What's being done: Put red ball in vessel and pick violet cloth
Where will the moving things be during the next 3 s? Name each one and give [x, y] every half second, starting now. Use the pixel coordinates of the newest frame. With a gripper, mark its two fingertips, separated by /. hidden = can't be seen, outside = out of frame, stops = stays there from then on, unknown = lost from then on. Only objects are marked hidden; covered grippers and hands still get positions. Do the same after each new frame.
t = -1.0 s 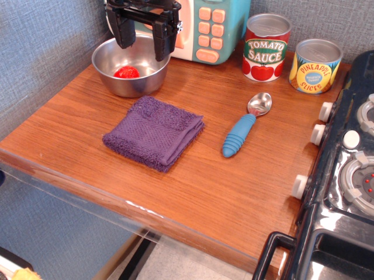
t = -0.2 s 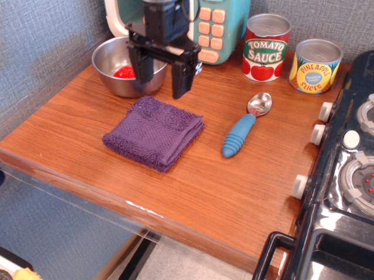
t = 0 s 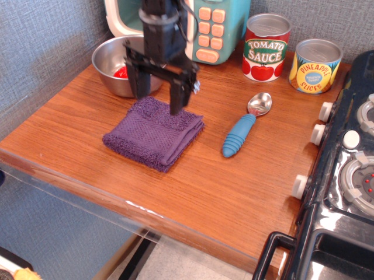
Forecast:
folded violet cloth: [154, 134] [154, 134] [154, 134] [144, 150] [135, 167] stops
black robot gripper: [142, 98]/[176, 113] [144, 114]/[178, 129] [146, 130]/[180, 145] [133, 155]/[168, 172] [120, 180]/[156, 200] [123, 161]/[162, 181] [129, 124]/[171, 142]

